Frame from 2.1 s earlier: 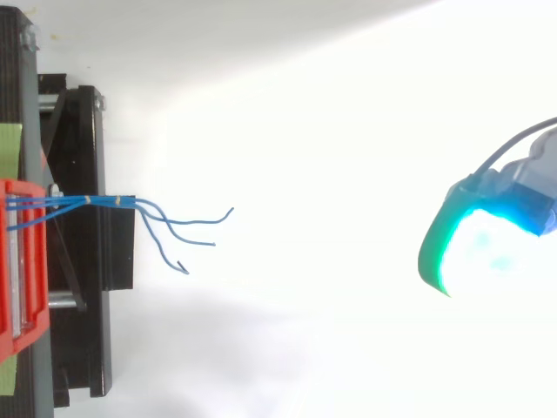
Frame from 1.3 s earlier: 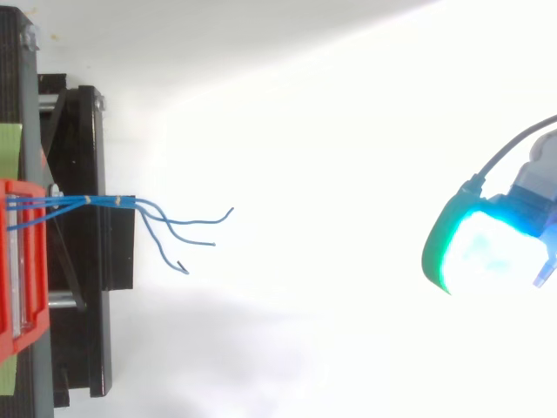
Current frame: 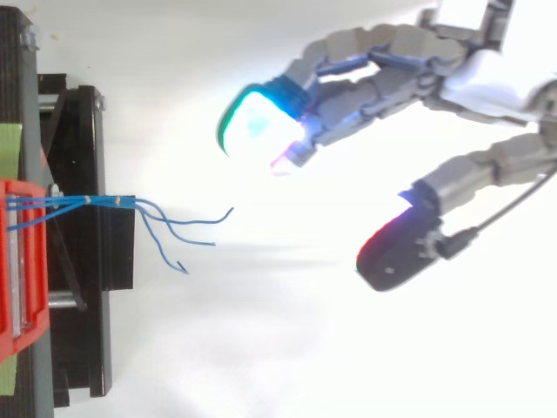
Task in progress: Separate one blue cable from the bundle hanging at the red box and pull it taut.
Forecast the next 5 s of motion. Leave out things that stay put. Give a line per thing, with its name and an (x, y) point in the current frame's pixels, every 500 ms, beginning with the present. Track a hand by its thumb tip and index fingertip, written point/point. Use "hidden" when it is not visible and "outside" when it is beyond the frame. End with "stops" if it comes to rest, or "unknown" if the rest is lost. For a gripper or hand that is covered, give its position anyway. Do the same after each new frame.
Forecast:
blue cable with hooked end: (117, 206) (117, 206) (117, 206) (118, 207) (120, 217) (122, 226) (132, 220) (147, 218) (175, 229) (171, 231) (176, 230)
blue cable with upturned end: (124, 205) (124, 205) (124, 205) (127, 208) (139, 224) (151, 240) (167, 238) (184, 239) (193, 246) (181, 244) (187, 243)
blue cable with S-shaped bend: (119, 200) (119, 200) (119, 200) (121, 204) (132, 221) (142, 238) (167, 238) (186, 239) (183, 242) (177, 241) (186, 243)
robot hand with glowing fingertips: (360, 270)/(238, 159) (291, 263)/(187, 171) (222, 257)/(135, 184) (167, 254)/(96, 198) (165, 266)/(105, 218) (164, 278)/(115, 239) (171, 278)/(139, 246) (177, 280)/(157, 253) (177, 290)/(155, 260) (180, 300)/(155, 262) (173, 295)/(159, 263)

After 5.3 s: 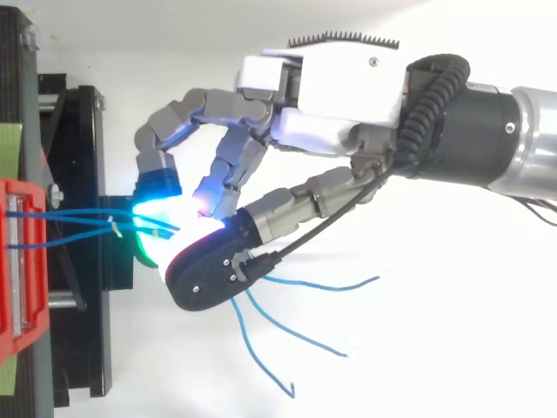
blue cable with hooked end: (178, 230) (175, 228) (180, 229) (182, 231) (185, 231) (187, 231) (187, 233) (190, 235) (185, 238) (181, 240) (171, 238)
blue cable with upturned end: (191, 243) (184, 245) (189, 248) (187, 248) (168, 257) (149, 266) (140, 265) (135, 263) (133, 272) stops
blue cable with S-shaped bend: (191, 245) (176, 243) (176, 243) (179, 249) (151, 266) (123, 283) (120, 283) (121, 279) (120, 278) (119, 274) (118, 272)
robot hand with glowing fingertips: (169, 293)/(162, 264) (181, 307)/(161, 265) (195, 320)/(164, 265) (178, 296)/(164, 267) (191, 313)/(167, 268) (204, 329)/(170, 270) (185, 295)/(170, 271) (162, 268)/(169, 272) (175, 299)/(165, 273) (167, 282)/(158, 272) (150, 258)/(148, 266)

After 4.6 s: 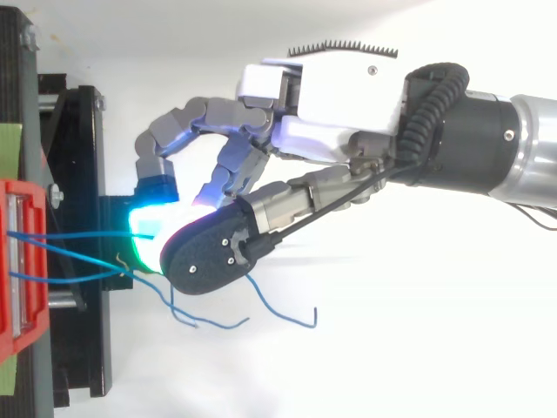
blue cable with hooked end: (180, 240) (170, 238) (169, 240) (175, 243) (177, 245) (175, 247) (175, 245) (176, 243) (177, 247) (178, 252) (178, 255)
blue cable with upturned end: (131, 274) (131, 274) (131, 274) (131, 274) (129, 276) (127, 279) (126, 281) (125, 281) (124, 276) (122, 270) (121, 269)
robot hand with glowing fingertips: (164, 276)/(157, 272) (150, 259)/(149, 266) (151, 266)/(150, 267) (153, 273)/(152, 270) (154, 279)/(153, 273) (155, 285)/(154, 276) (155, 284)/(154, 276) (155, 279)/(154, 273) (166, 279)/(162, 272) (180, 280)/(171, 272) (185, 281)/(175, 272)

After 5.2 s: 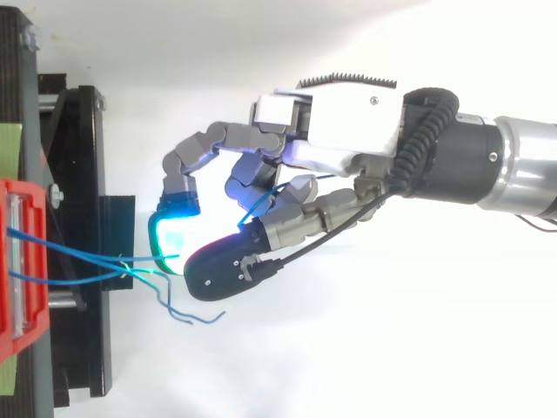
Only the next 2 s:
blue cable with hooked end: (178, 255) (193, 225) (204, 213) stops
blue cable with upturned end: (121, 269) (124, 246) (124, 233) stops
robot hand with glowing fingertips: (185, 281)/(175, 273) (228, 237)/(215, 240) (276, 215)/(260, 222) stops

